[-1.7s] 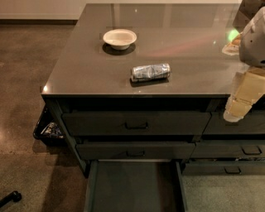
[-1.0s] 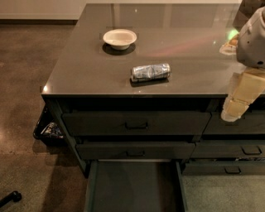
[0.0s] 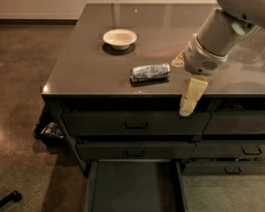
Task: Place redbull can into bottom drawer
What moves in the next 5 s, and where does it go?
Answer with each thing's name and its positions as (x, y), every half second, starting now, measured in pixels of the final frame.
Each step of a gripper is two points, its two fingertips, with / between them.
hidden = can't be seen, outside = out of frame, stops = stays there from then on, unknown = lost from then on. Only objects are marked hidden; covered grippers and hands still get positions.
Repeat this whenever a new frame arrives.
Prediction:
silver Red Bull can: (150, 72) (150, 72) (150, 72) (150, 72) (150, 72) (150, 71) (149, 70) (150, 70) (152, 71) (155, 72) (153, 88)
robot gripper with yellow fingers: (173, 63)/(185, 114) (169, 53)/(179, 101) (170, 50)/(177, 96) (168, 49)/(175, 93) (155, 46)/(164, 86) (153, 51)/(161, 83) (151, 57)/(157, 80) (150, 61)/(155, 79) (154, 63)/(157, 81) (158, 66)/(159, 83) (157, 82)/(157, 100)

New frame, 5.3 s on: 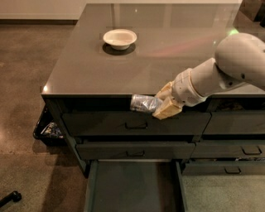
silver Red Bull can: (151, 104) (153, 111) (150, 128) (144, 152) (140, 164) (136, 174) (135, 177) (133, 178) (131, 182) (131, 185) (133, 186)
robot gripper with yellow fingers: (155, 99)/(154, 116) (156, 105)/(155, 122) (154, 123)/(153, 139) (149, 146)/(148, 162) (145, 158)/(143, 174) (141, 170)/(138, 184) (139, 174)/(136, 187) (137, 175)/(134, 188) (136, 179)/(132, 191) (136, 183)/(131, 194) (138, 185)/(133, 195)

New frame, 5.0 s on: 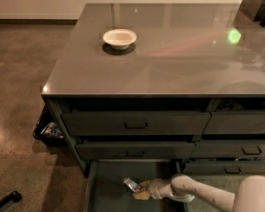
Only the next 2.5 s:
silver Red Bull can: (133, 186) (133, 189) (132, 191) (130, 192) stops
robot gripper with yellow fingers: (138, 185)/(133, 195) (138, 188)/(134, 198) (137, 189)/(132, 199) (135, 190)/(131, 200) stops

